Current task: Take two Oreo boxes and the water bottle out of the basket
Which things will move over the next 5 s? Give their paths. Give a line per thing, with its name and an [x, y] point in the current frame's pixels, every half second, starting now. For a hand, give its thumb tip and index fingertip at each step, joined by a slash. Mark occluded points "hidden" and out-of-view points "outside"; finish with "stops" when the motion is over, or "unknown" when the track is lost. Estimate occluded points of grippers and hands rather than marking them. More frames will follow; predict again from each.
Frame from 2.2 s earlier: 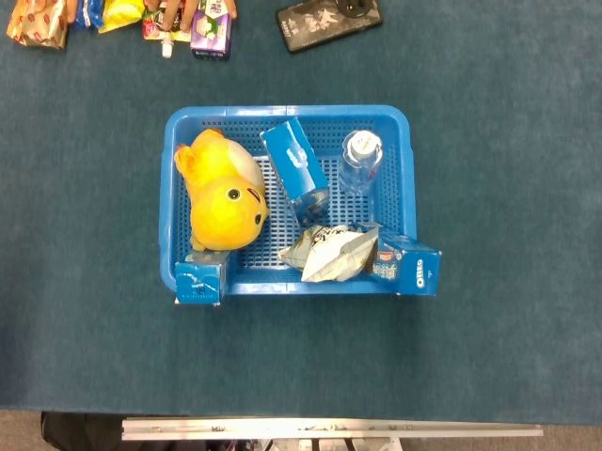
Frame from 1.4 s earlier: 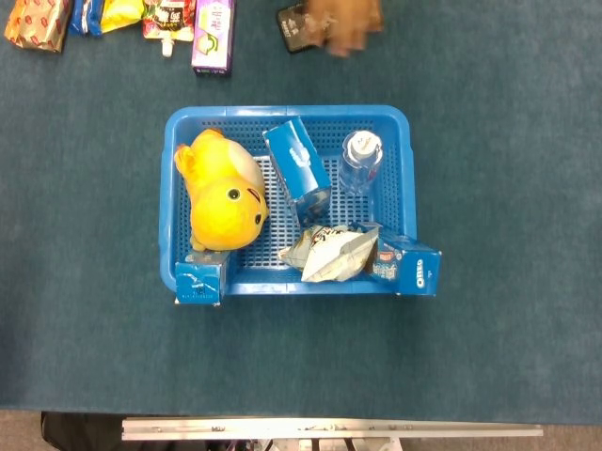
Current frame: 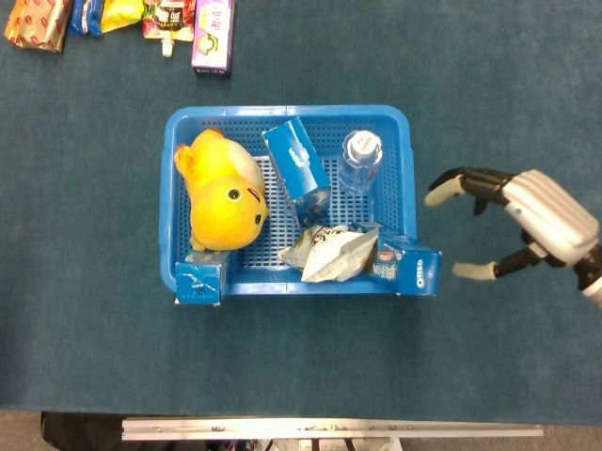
blue Oreo box: [395, 258] [395, 258] [395, 259] [392, 258] [394, 239] [406, 209] [427, 175] [480, 176] [531, 208] [550, 232] [548, 230]
white snack bag: [330, 253] [330, 253] [330, 253] [329, 253] [312, 252] [304, 251] stops
right robot hand: [455, 270]/[427, 201] [437, 300]/[398, 235] [428, 313]/[381, 256] [415, 300]/[365, 245] [417, 275]/[390, 229] [432, 247]/[419, 200] [456, 218]/[448, 163] [501, 219]/[493, 165] [544, 244]/[521, 177] [553, 258]/[512, 154] [511, 218]/[477, 103]

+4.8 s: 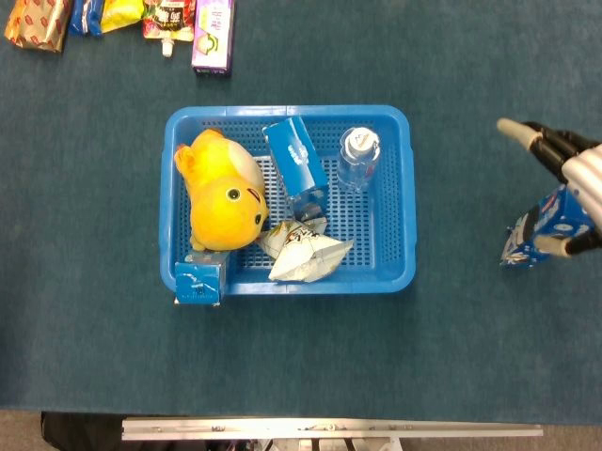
blue Oreo box: [548, 227] [547, 233] [539, 229] [530, 227] [526, 226] stops
clear water bottle: [358, 160] [358, 160] [358, 160] [358, 160] [358, 160] [358, 160] [364, 166] [369, 166] [370, 158] [370, 143] [376, 126]
right robot hand: [536, 242]/[499, 124] [473, 181]/[443, 71] [414, 168]/[369, 73] [389, 177]/[333, 96] [385, 182]/[328, 109] [382, 184]/[328, 119] [384, 182]/[350, 140] [384, 179]/[362, 141] [384, 173]/[363, 132] [383, 160]/[363, 118] [390, 147]/[371, 101]

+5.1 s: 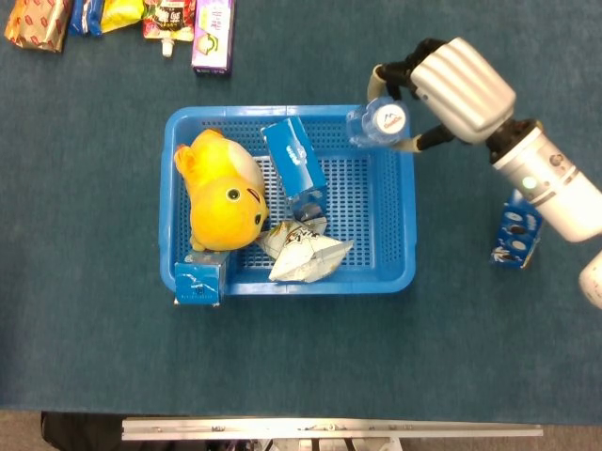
blue Oreo box: [522, 223] [485, 187] [475, 169] stops
clear water bottle: [378, 123] [414, 109] [482, 138] [515, 191] [525, 234] [537, 254] [542, 256] stops
right robot hand: [392, 145]/[373, 98] [434, 135]/[411, 83] [496, 164]/[477, 109] [527, 213]/[514, 159] [539, 254]/[525, 202] [565, 272]/[538, 206] [578, 239]/[554, 148] [575, 184]/[564, 75] [562, 154]/[546, 50] [540, 116]/[524, 13] [529, 87]/[521, 0]
left robot hand: outside outside outside outside outside outside outside outside [26, 257]/[18, 173] [90, 316]/[87, 199] [129, 332]/[135, 216]

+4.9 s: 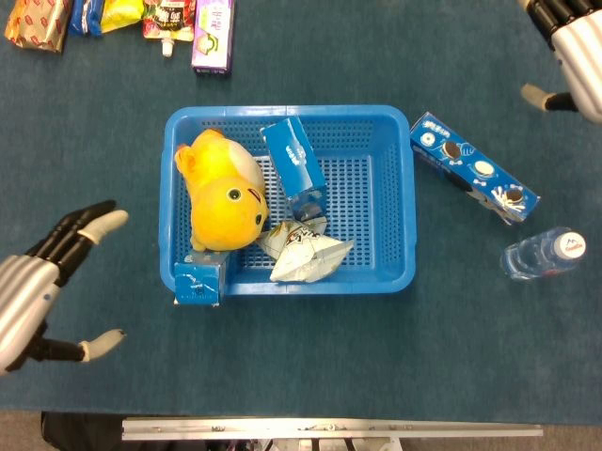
blue Oreo box: [206, 272] [206, 272] [206, 272] [206, 272] [205, 274] [203, 274] [205, 269] [215, 266] [218, 261] [235, 249] [248, 226]
blue Oreo box: [295, 168] [295, 168] [295, 168] [295, 168] [295, 168] [295, 168] [295, 168] [295, 168] [299, 167] [315, 159] [363, 153]
yellow plush toy: [223, 191] [223, 191] [223, 191] [223, 191] [223, 191] [223, 190] [225, 189] [233, 187] [237, 185] [247, 179] [264, 168]
right robot hand: [524, 90]/[515, 0] [550, 73]/[544, 0] [573, 69]/[572, 0] [583, 70]/[586, 0] [584, 74]/[588, 0] [585, 77]/[589, 0] [586, 79]/[590, 0] [589, 80]/[592, 0] [593, 81]/[596, 0] [596, 80]/[599, 0] [600, 81]/[600, 0]
left robot hand: [121, 334]/[126, 216] [160, 328]/[173, 218] [188, 325]/[206, 224] [203, 322]/[223, 239] [206, 315]/[221, 261] [205, 311]/[214, 261] [204, 301]/[211, 254] [203, 294]/[209, 246] [205, 285]/[210, 237] [226, 274]/[232, 222] [234, 250]/[245, 198]

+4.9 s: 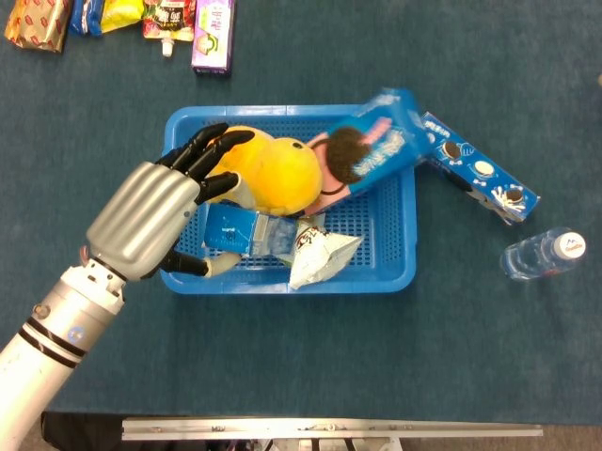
blue Oreo box: [249, 232] [242, 201] [197, 188] [144, 172] [91, 167] [39, 178] [35, 199] [91, 214] [121, 221] stops
yellow plush toy: [262, 171] [273, 157] [272, 160] [270, 169] [268, 183] [268, 187] stops
right robot hand: [600, 80]/[600, 0] [598, 85]/[600, 0] [596, 89]/[597, 0] [593, 93]/[595, 0] [591, 101]/[593, 2] [586, 117]/[586, 15] [584, 132]/[584, 29] [588, 148]/[592, 44] [599, 171]/[600, 68] outside outside
left robot hand: [238, 256]/[249, 204] [217, 225]/[226, 172] [165, 210]/[171, 159] [116, 198]/[116, 145] [62, 195]/[58, 143] [18, 210]/[16, 156] [0, 222]/[0, 166] [12, 211]/[0, 148] [35, 192]/[20, 142] [32, 205]/[21, 157] [22, 211]/[10, 165]

